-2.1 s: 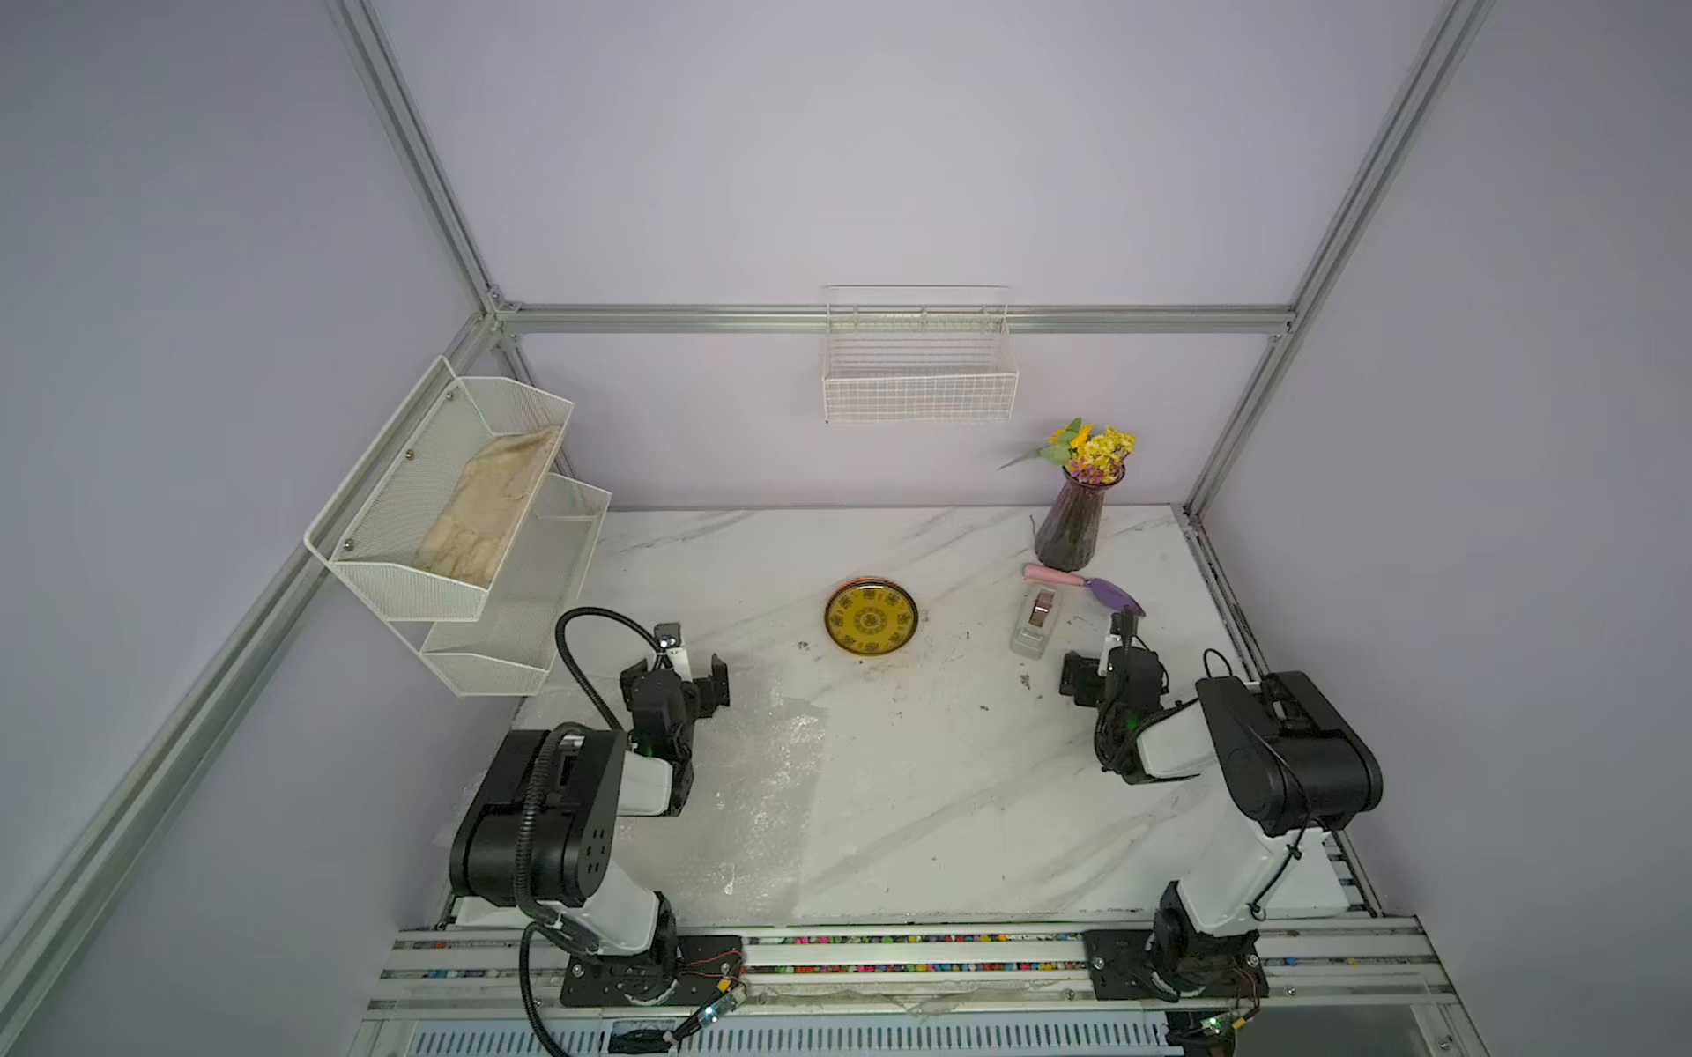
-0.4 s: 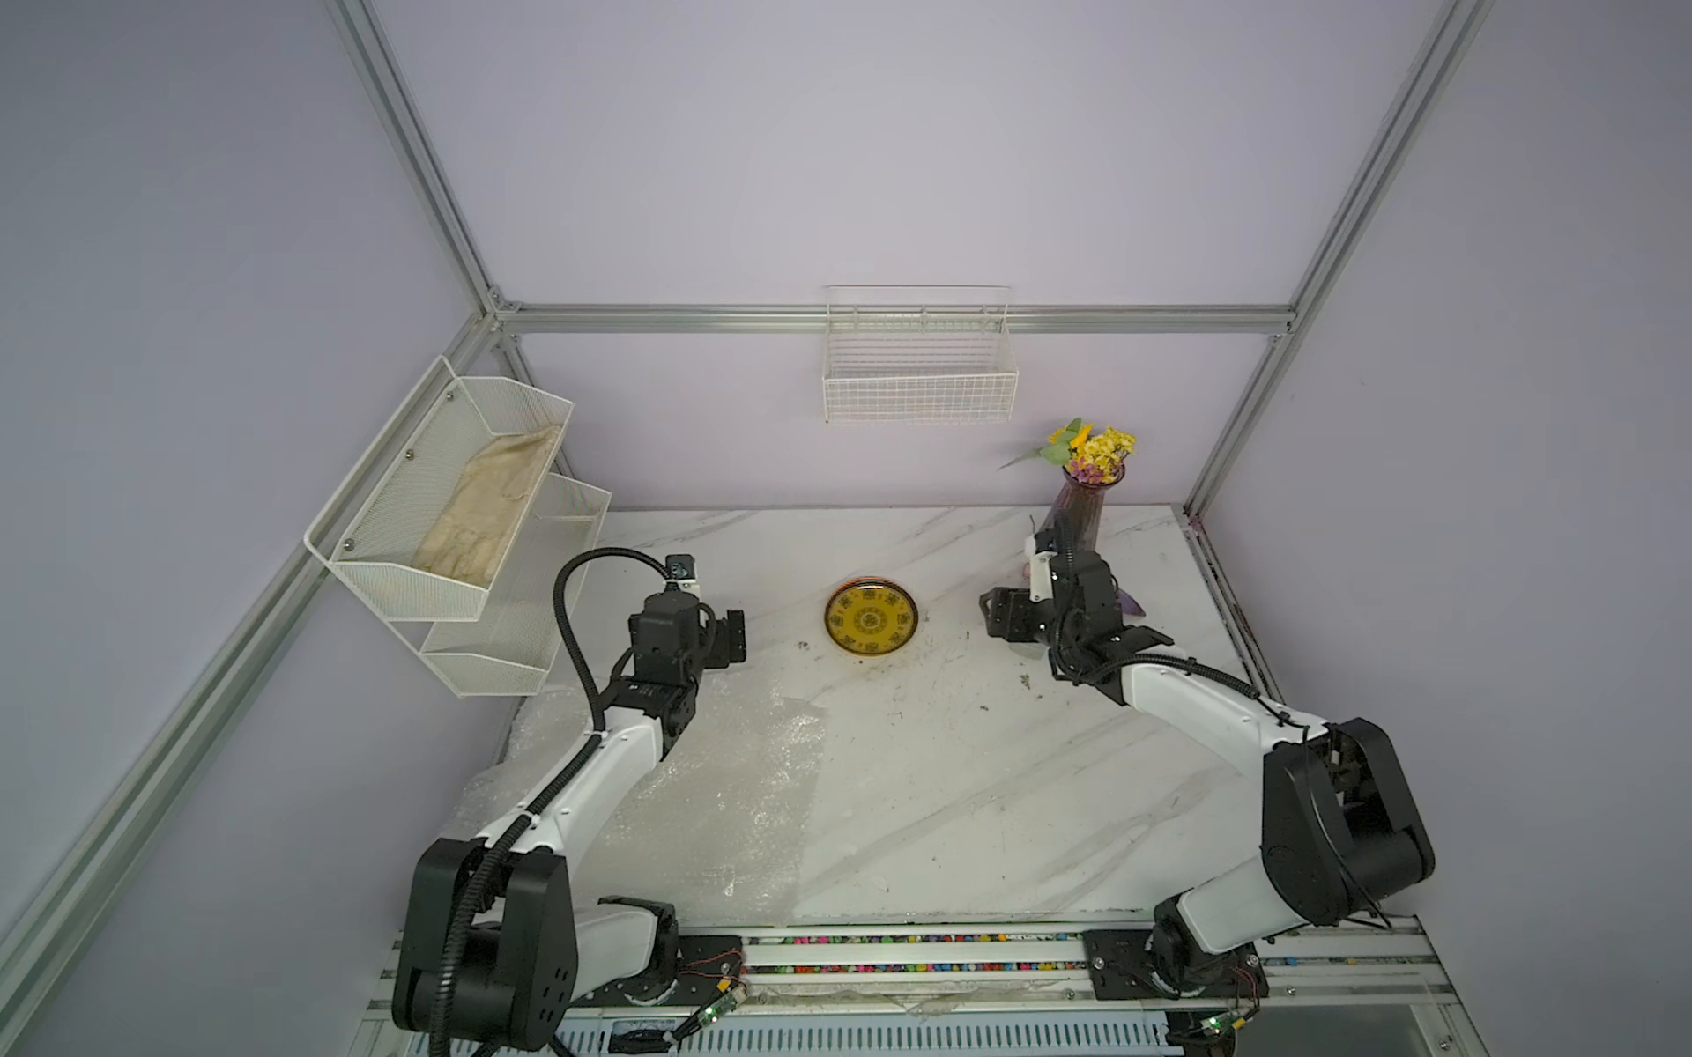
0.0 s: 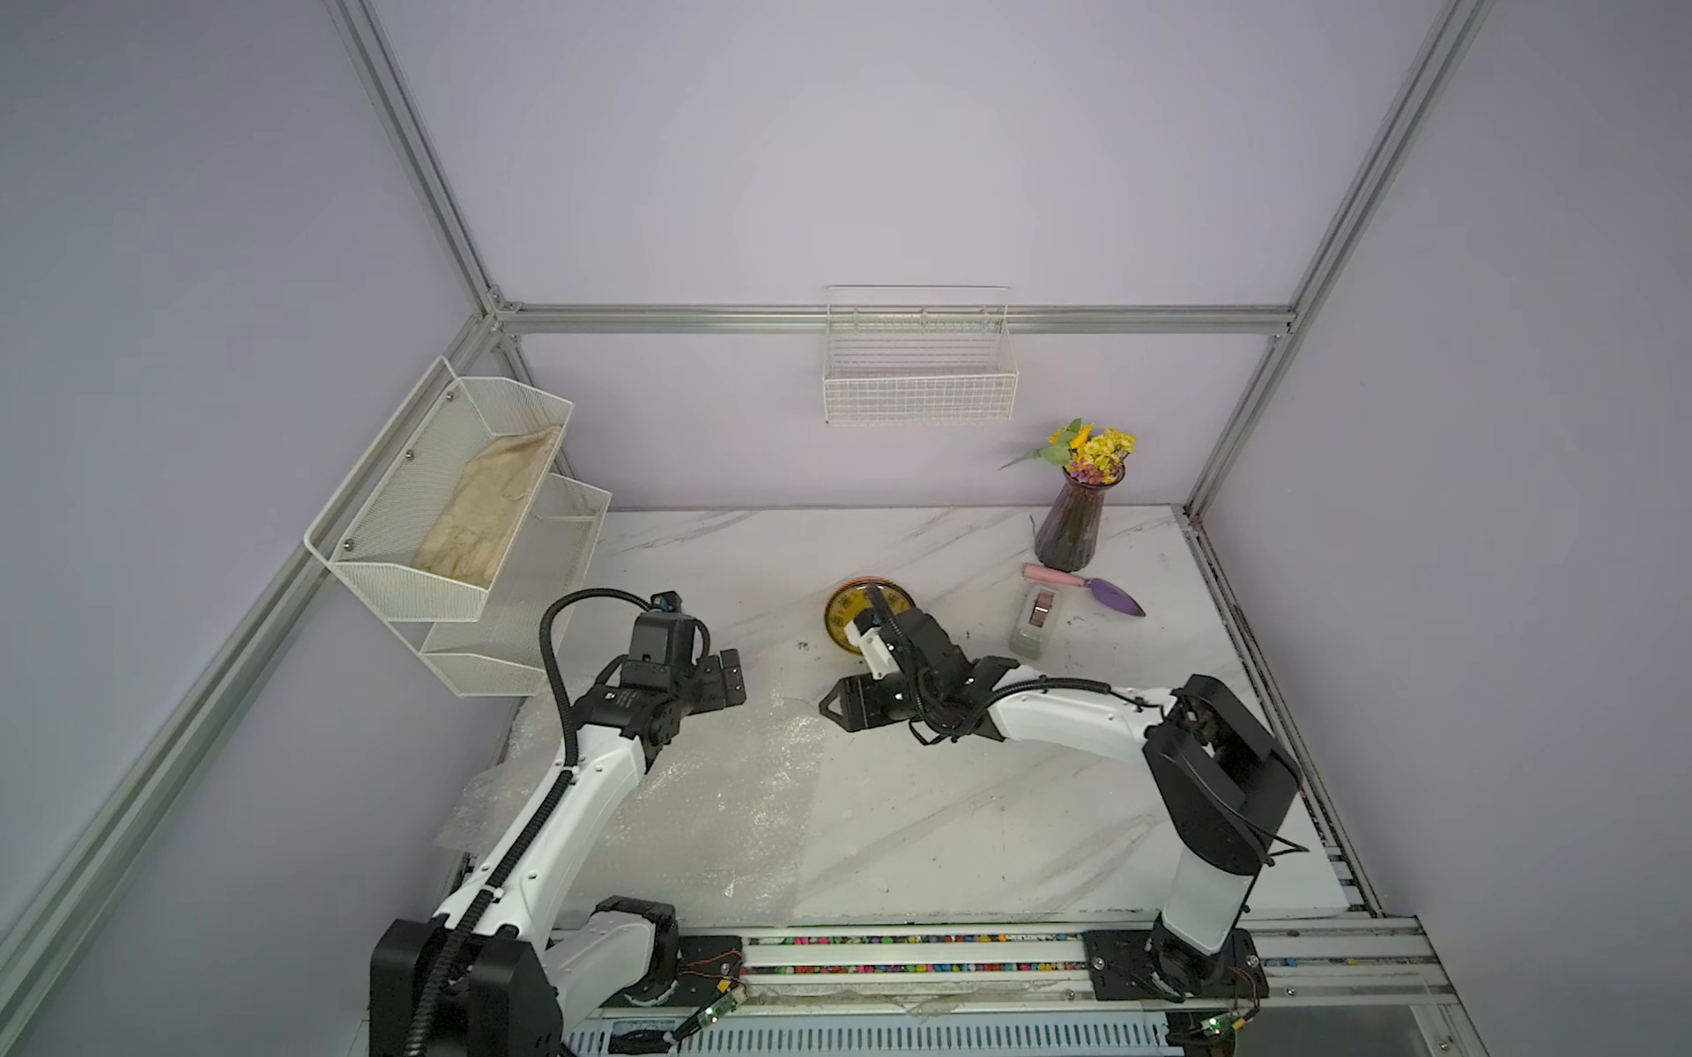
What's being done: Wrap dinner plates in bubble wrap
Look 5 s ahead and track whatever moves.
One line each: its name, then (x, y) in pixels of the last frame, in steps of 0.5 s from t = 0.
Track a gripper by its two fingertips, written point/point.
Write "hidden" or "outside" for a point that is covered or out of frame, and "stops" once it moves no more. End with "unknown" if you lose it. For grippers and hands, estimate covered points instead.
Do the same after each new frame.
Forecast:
clear bubble wrap sheet: (661, 801) (653, 803) (650, 801) (652, 793) (751, 750) (853, 728) (918, 736) stops
clear bubble wrap sheet: (648, 809) (648, 809) (648, 809) (648, 809) (648, 809) (657, 777) (674, 724) (690, 646) (684, 617) stops
robot's left gripper: (665, 680)/(732, 668) (632, 689)/(699, 667) (634, 688)/(701, 667) (628, 682)/(696, 662) (663, 687)/(723, 670) (681, 761)/(725, 736) (685, 712)/(729, 701) (702, 601)/(740, 593) (835, 592)/(871, 614) (890, 621)/(911, 678) (882, 643)/(885, 650)
robot's right gripper: (821, 707)/(850, 701) (731, 744)/(750, 737) (742, 730)/(768, 720) (726, 733)/(726, 733) (849, 656)/(849, 656) (1023, 666)/(1023, 666) (1047, 673)/(1047, 673) (1027, 687)/(1027, 687) stops

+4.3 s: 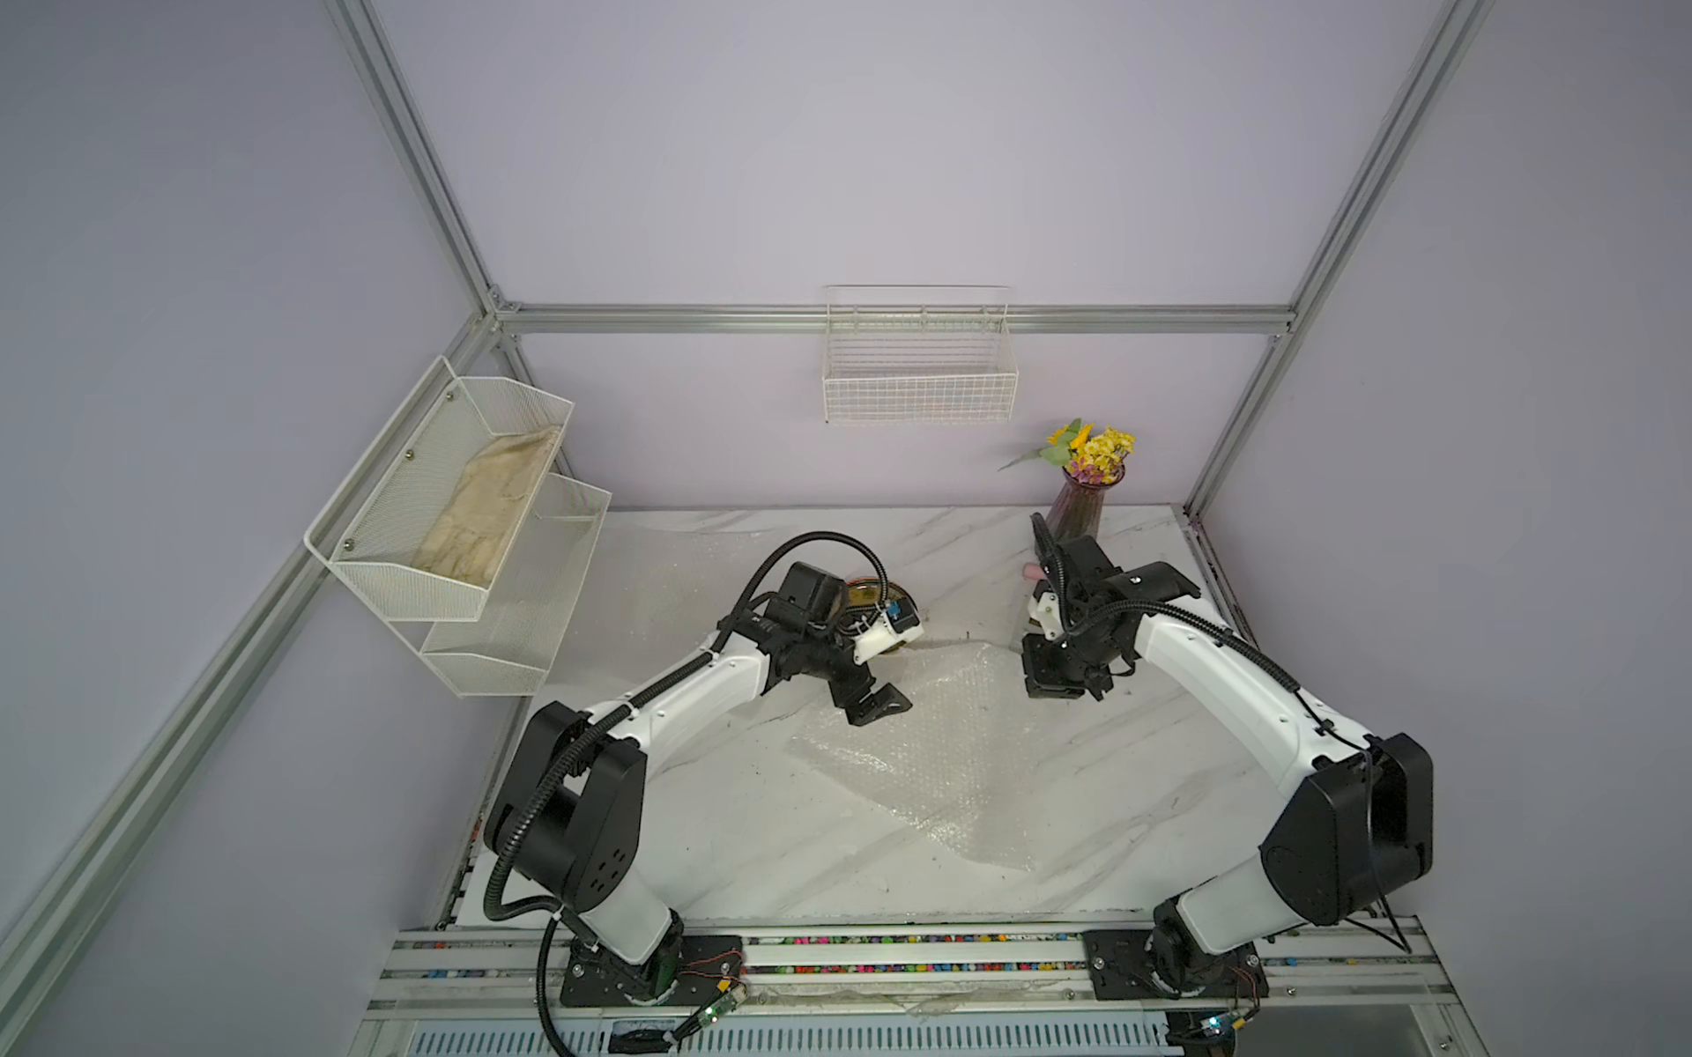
clear bubble wrap sheet: (925, 745) (925, 741) (925, 737) (926, 738) (928, 747) (931, 756) (931, 756) (941, 750) (943, 761) stops
robot's left gripper: (889, 644)/(908, 700) (886, 652)/(895, 677) (875, 656)/(876, 658) (808, 715)/(841, 726) (821, 751)/(821, 751) (807, 796)/(807, 796) (758, 811)/(793, 808) (829, 684)/(854, 684) (813, 707)/(833, 708) (802, 722)/(829, 723) (824, 713)/(844, 713)
robot's right gripper: (1030, 692)/(1030, 692) (1031, 691)/(1031, 691) (1026, 687)/(1026, 687) (1015, 690)/(1015, 690) (1011, 688)/(1011, 688) (1005, 702)/(1005, 702) (1028, 670)/(1056, 666) (1001, 663)/(1022, 664) (999, 706)/(1013, 708) (998, 693)/(1015, 698) (1024, 681)/(1035, 684)

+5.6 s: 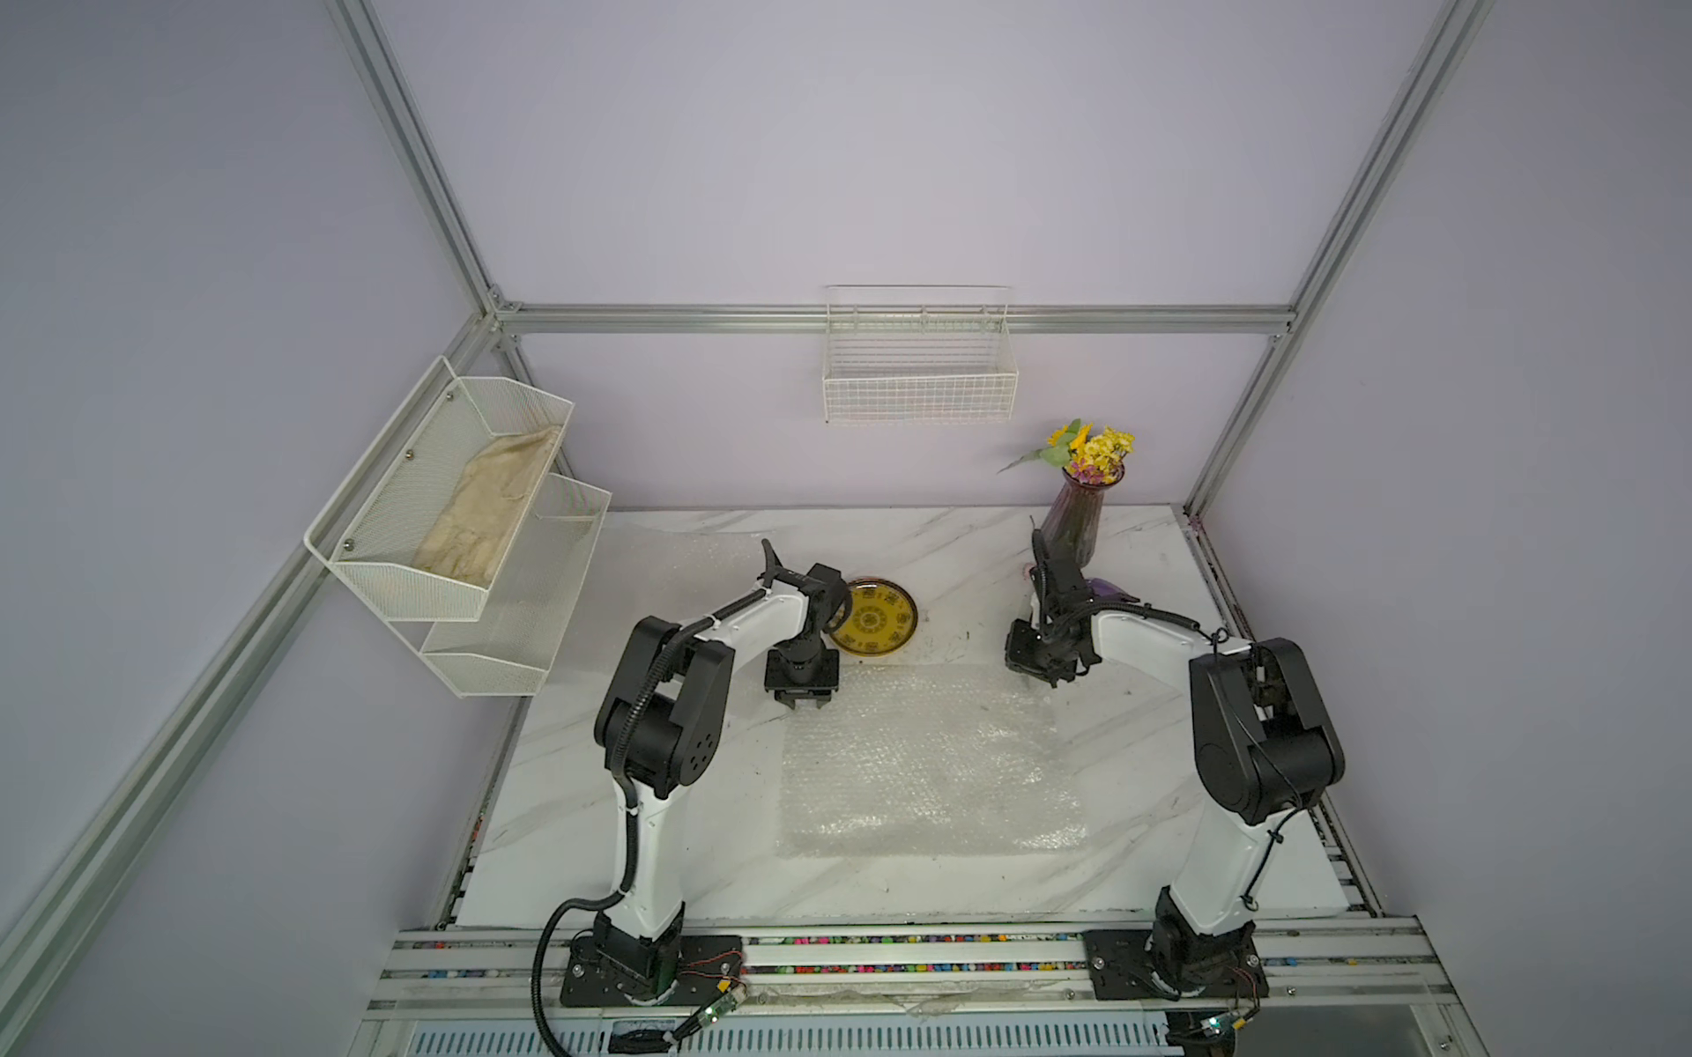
yellow patterned plate: (870, 616) (870, 616) (870, 616) (870, 616) (870, 616) (879, 633) (895, 661) (911, 689) (923, 742) (930, 766) (928, 769)
robot's left gripper: (799, 704)/(820, 704) (820, 615)/(834, 614) (851, 619)/(861, 618) (869, 627)/(878, 625) (882, 632)/(891, 631) (884, 631)/(893, 629) (867, 601)/(880, 599) (845, 588)/(858, 586) (835, 646)/(850, 645) (841, 675)/(856, 673) (824, 800)/(840, 798)
robot's right gripper: (1007, 661)/(1021, 666) (931, 609)/(942, 616) (915, 618)/(922, 622) (919, 617)/(926, 622) (910, 604)/(917, 608) (911, 610)/(911, 610) (918, 606)/(918, 607) (957, 659)/(957, 659) (977, 741)/(977, 741) (975, 762)/(990, 768) (953, 780)/(974, 760)

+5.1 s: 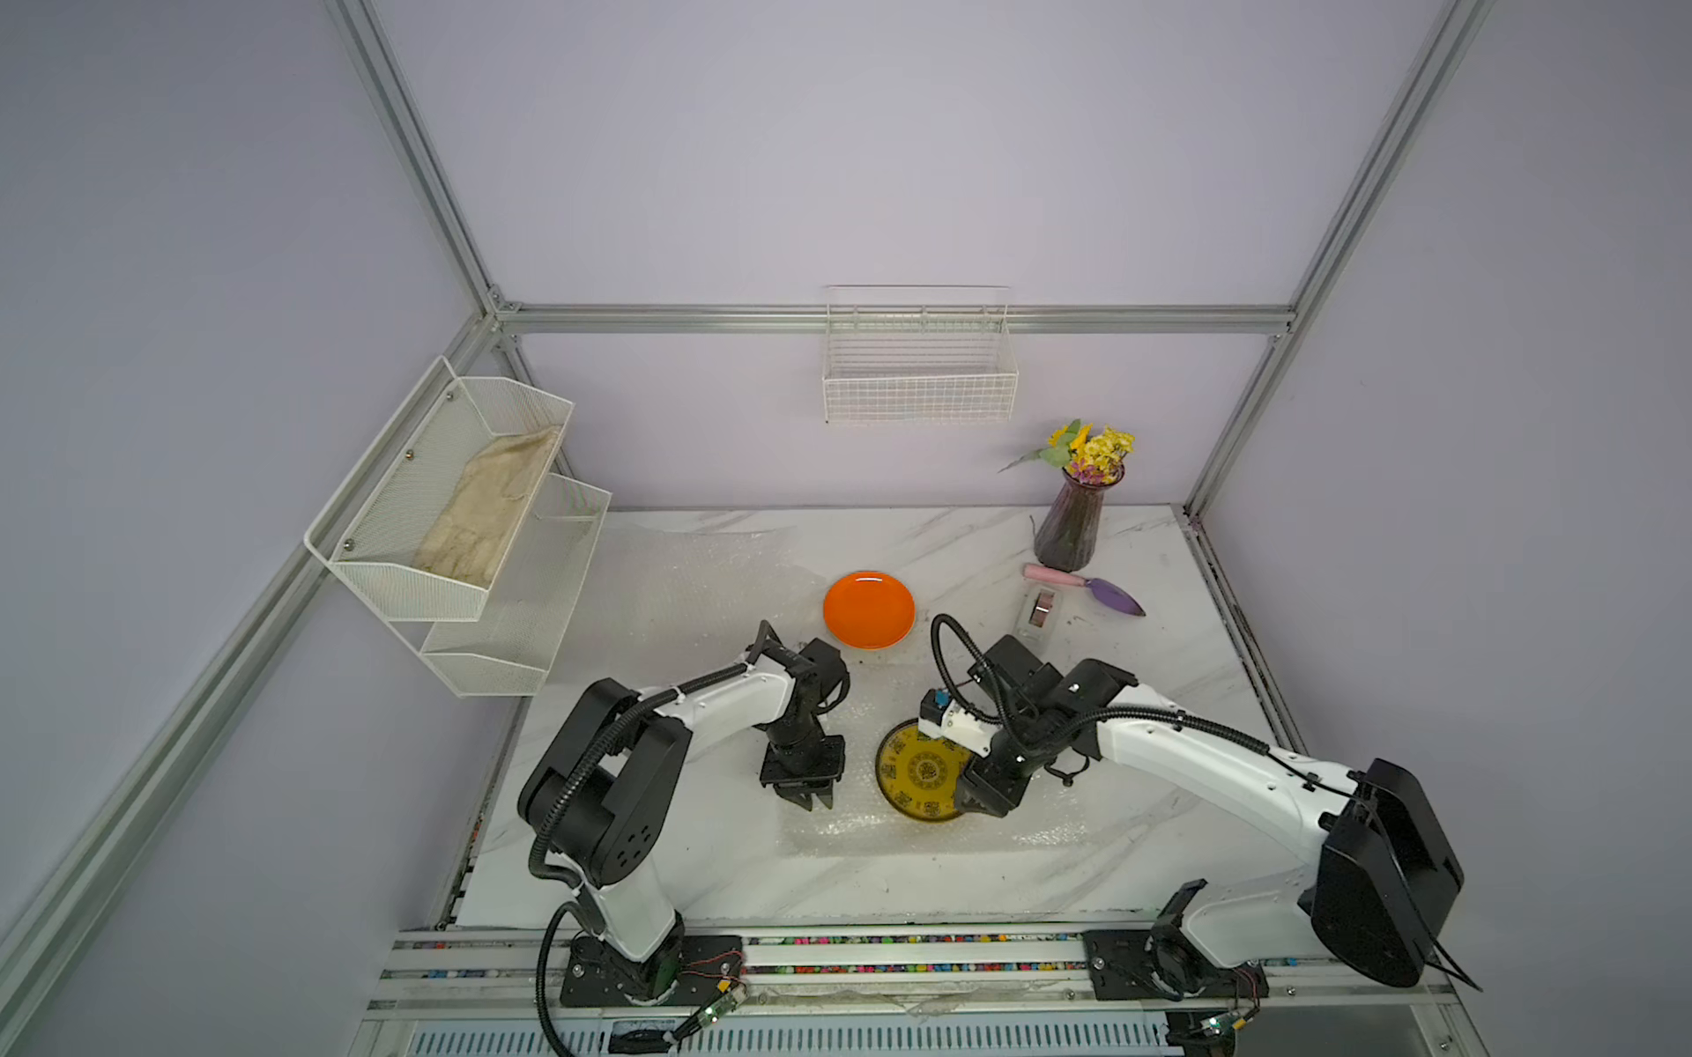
yellow patterned plate: (928, 769) (926, 768) (924, 767) (923, 766) (920, 758) (918, 747) (912, 746) (913, 739) (912, 729) stops
clear bubble wrap sheet: (931, 761) (928, 760) (925, 759) (923, 758) (916, 743) (913, 731) stops
robot's left gripper: (816, 805)/(832, 804) (830, 800)/(846, 798) (817, 828)/(834, 826) (784, 829)/(802, 828) (811, 739)/(829, 739) (813, 772)/(828, 774) (795, 812)/(811, 815) (823, 726)/(841, 728) (886, 725)/(902, 729) (882, 723)/(899, 727) (923, 730)/(937, 733)
robot's right gripper: (957, 807)/(972, 778) (994, 861)/(993, 824) (977, 869)/(975, 831) (964, 836)/(964, 836) (944, 799)/(944, 799) (955, 777)/(955, 777) (949, 790)/(949, 790) (951, 768)/(951, 768) (937, 741)/(937, 741) stops

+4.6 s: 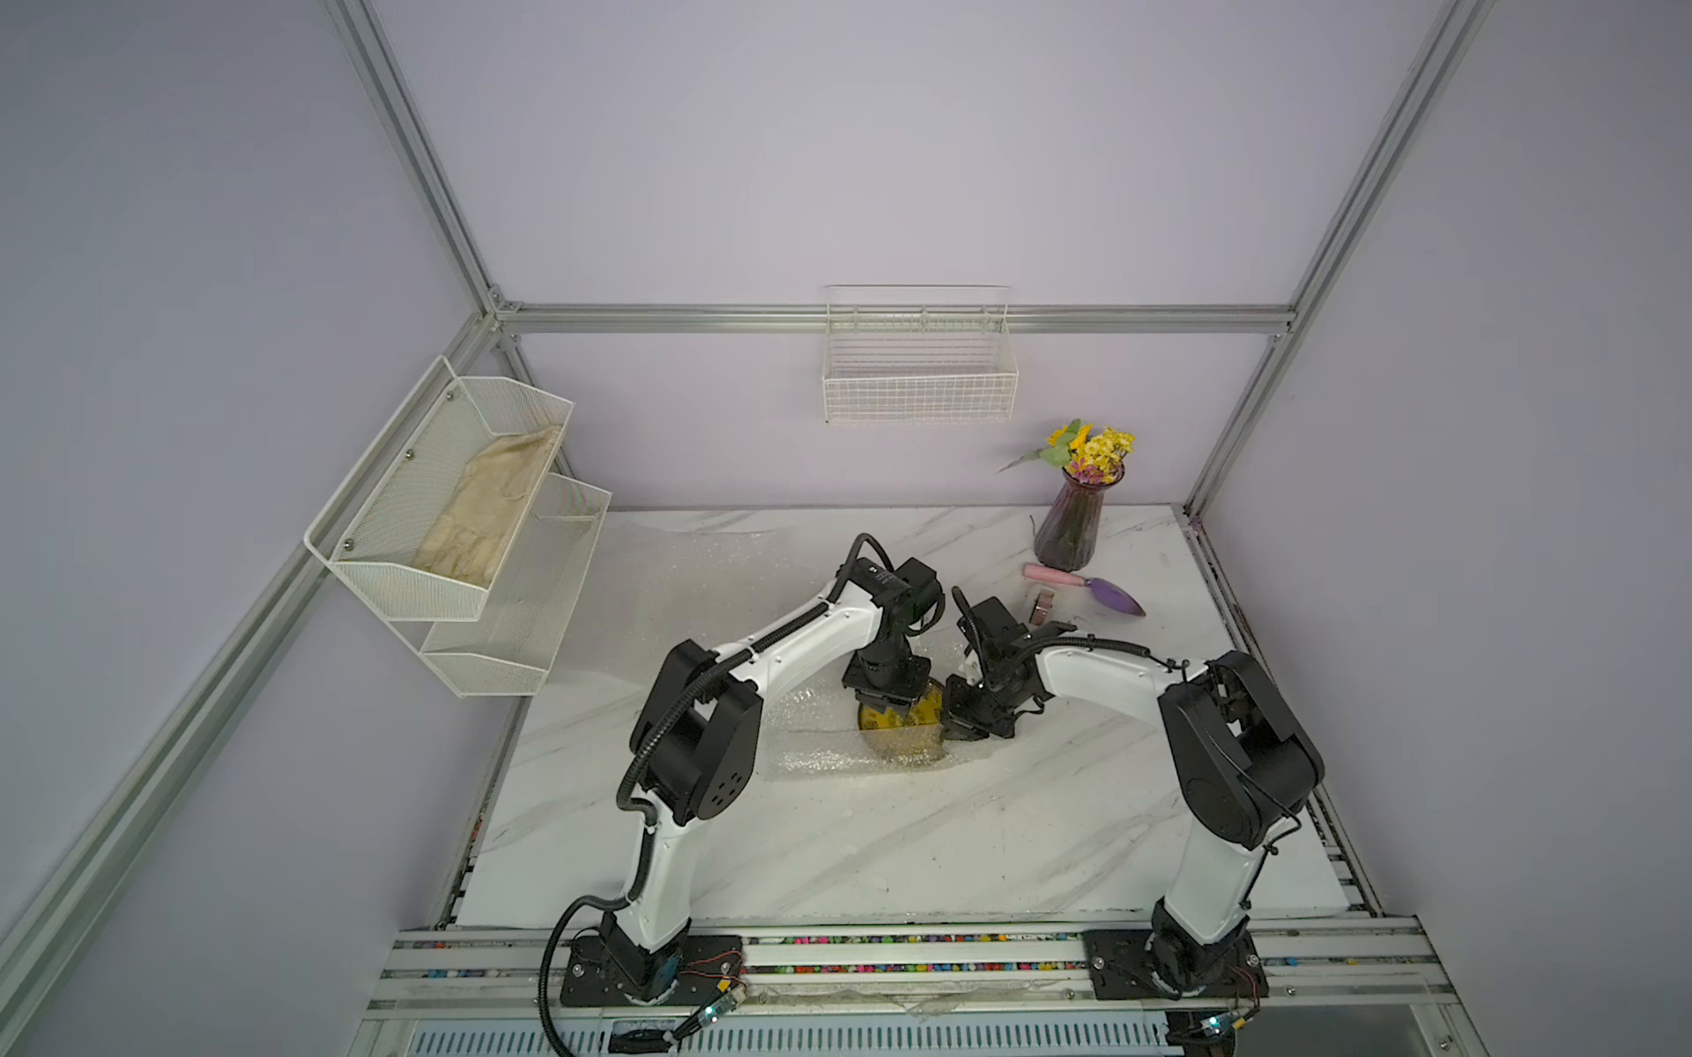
robot's left gripper: (892, 710)/(909, 715) (917, 742)/(931, 745) (906, 751)/(919, 753) (906, 752)/(919, 754) (906, 755)/(920, 756) (907, 758)/(920, 759) (907, 758)/(920, 759) (909, 757)/(922, 757) (916, 758)/(928, 757) (903, 731)/(914, 730) (890, 746)/(890, 746)
robot's right gripper: (942, 737)/(942, 737) (944, 735)/(944, 735) (968, 693)/(986, 702) (925, 751)/(926, 751) (985, 738)/(991, 741) (1063, 720)/(1084, 732) (1039, 751)/(1067, 771) (1046, 751)/(1046, 751) (946, 699)/(946, 699) (926, 746)/(926, 746) (900, 735)/(900, 735)

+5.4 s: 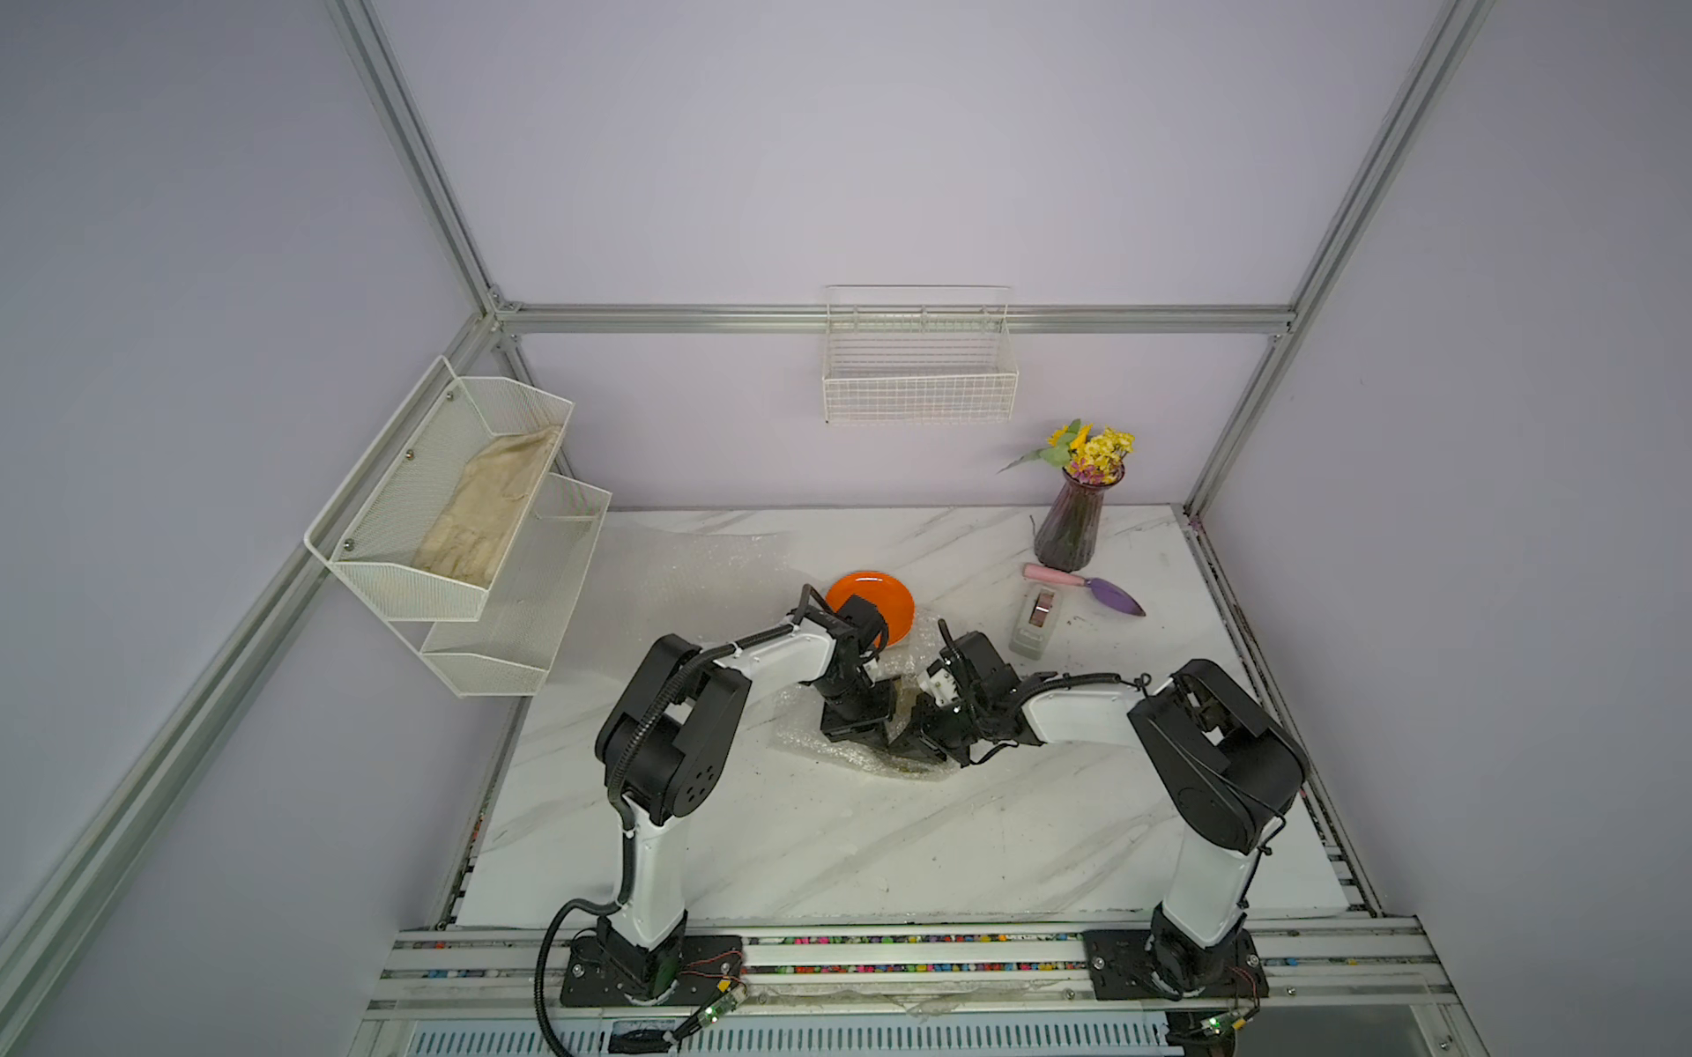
robot's left gripper: (889, 744)/(889, 744) (914, 721)/(914, 721) (910, 733)/(910, 733) (911, 749)/(916, 749) (889, 774)/(892, 774) (874, 757)/(879, 757) (900, 735)/(903, 735) (890, 763)/(893, 763) (890, 767)/(893, 767) (888, 770)/(892, 770) (882, 783)/(885, 783)
robot's right gripper: (890, 753)/(890, 753) (889, 756)/(889, 756) (920, 734)/(922, 735) (931, 760)/(931, 760) (932, 759)/(932, 759) (920, 770)/(920, 770) (919, 771)/(919, 771) (961, 691)/(982, 713) (965, 674)/(979, 692) (976, 666)/(992, 681) (946, 673)/(965, 685)

